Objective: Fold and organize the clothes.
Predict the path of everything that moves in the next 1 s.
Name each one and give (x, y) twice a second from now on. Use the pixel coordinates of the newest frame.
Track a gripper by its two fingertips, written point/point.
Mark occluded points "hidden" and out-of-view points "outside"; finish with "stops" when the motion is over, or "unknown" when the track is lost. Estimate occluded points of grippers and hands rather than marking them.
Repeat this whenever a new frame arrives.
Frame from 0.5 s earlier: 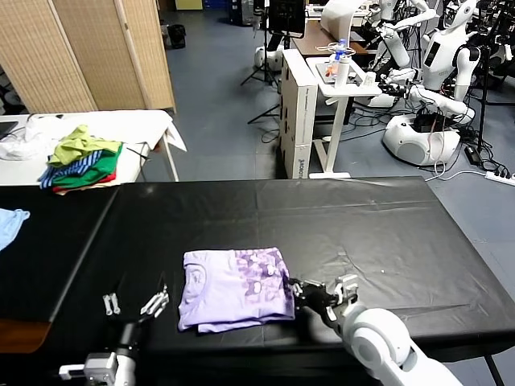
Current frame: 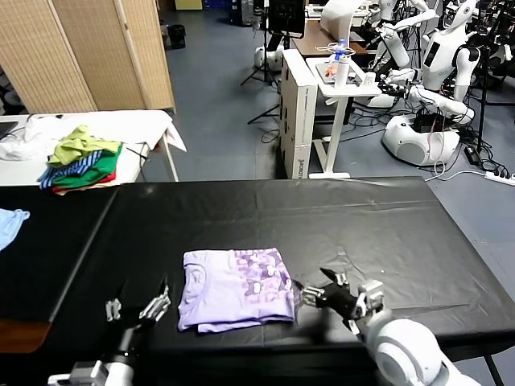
robot's left gripper: (131, 278)/(169, 273) (125, 283)/(165, 279) (126, 303)/(166, 298)
robot's right gripper: (311, 273)/(285, 282) (343, 260)/(313, 271) (380, 278)/(345, 287)

